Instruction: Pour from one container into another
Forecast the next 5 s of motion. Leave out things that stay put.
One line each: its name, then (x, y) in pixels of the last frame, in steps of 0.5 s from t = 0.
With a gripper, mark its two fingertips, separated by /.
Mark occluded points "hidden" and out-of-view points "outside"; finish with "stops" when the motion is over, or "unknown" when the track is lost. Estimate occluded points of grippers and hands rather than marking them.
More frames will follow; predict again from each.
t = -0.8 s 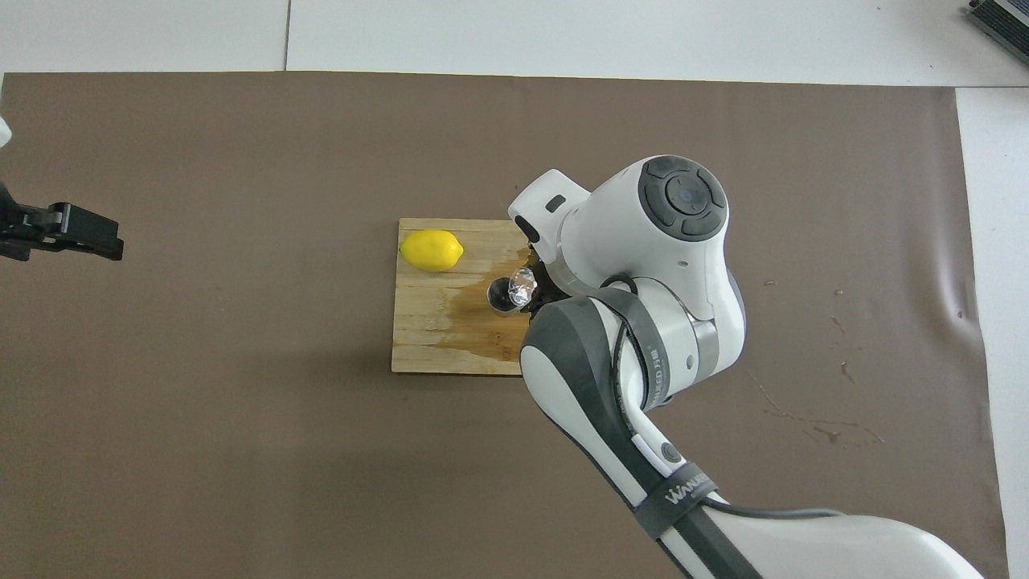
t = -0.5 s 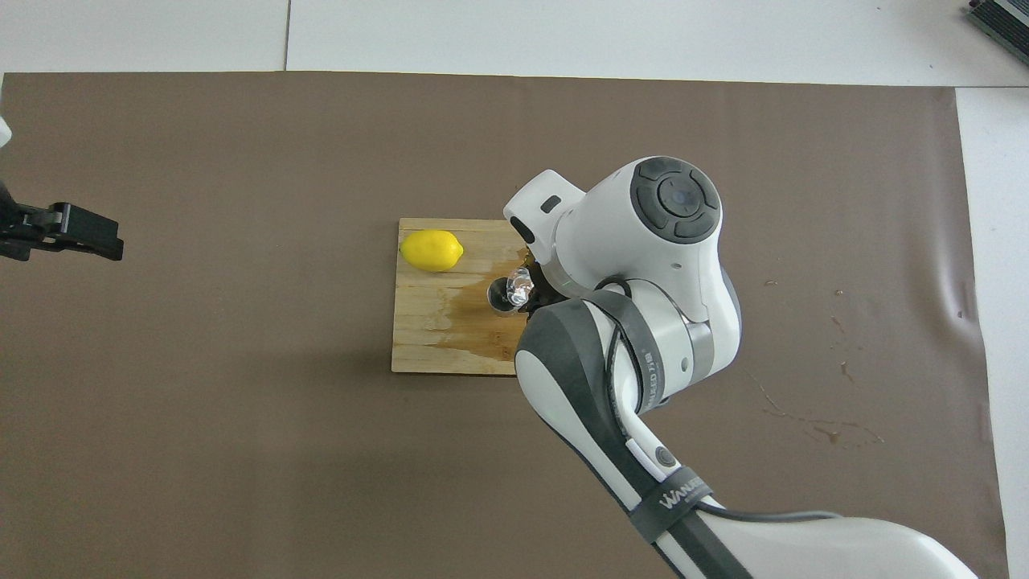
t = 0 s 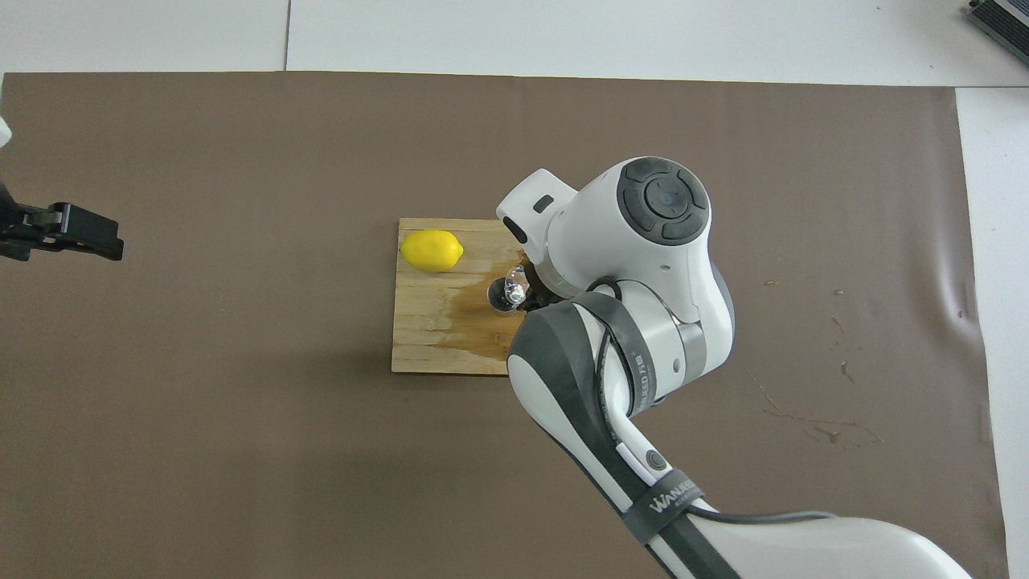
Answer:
small clear glass: (516, 286) (515, 285) (514, 285) (514, 284) (514, 283) (533, 268) (631, 238) (754, 240) (842, 244) (864, 258) (829, 260)
robot's right gripper: (523, 269)/(524, 303) (522, 267)/(522, 301) (523, 267)/(524, 301) (526, 268)/(527, 302) (523, 262)/(524, 296) (531, 260)/(529, 294) (621, 227)/(623, 259) (740, 226)/(744, 257) (843, 225)/(838, 254) (860, 239)/(855, 267) (823, 241)/(818, 269)

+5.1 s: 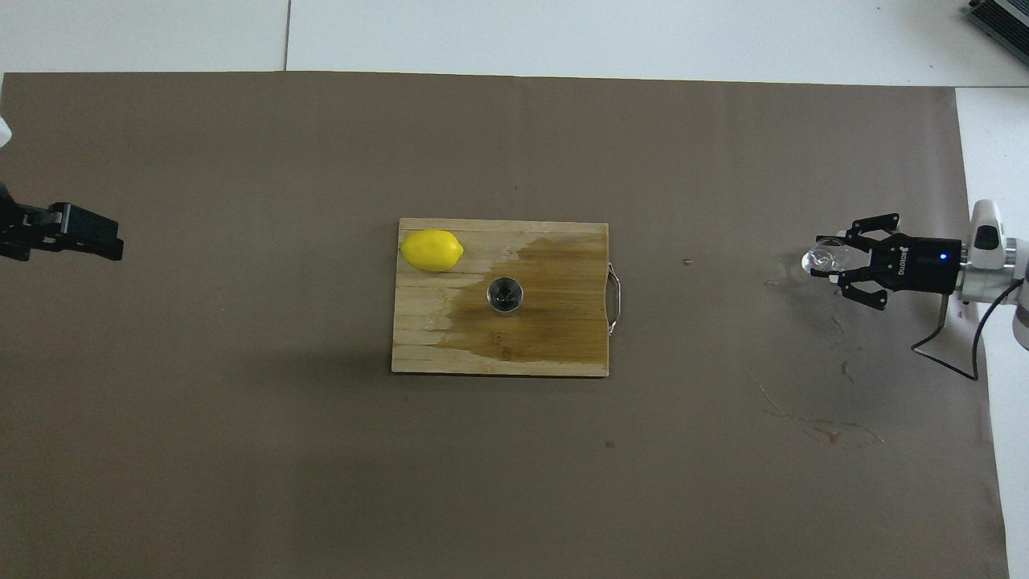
small clear glass: (823, 261) (793, 265) stops
robot's right gripper: (816, 240)/(811, 268) (782, 248)/(779, 276) (786, 240)/(783, 295) (822, 218)/(815, 276) (851, 190)/(826, 240) (887, 179)/(830, 206) (922, 226)/(849, 218) (1023, 285)/(939, 272) (1014, 284)/(929, 274) outside/(950, 261) outside/(943, 252)

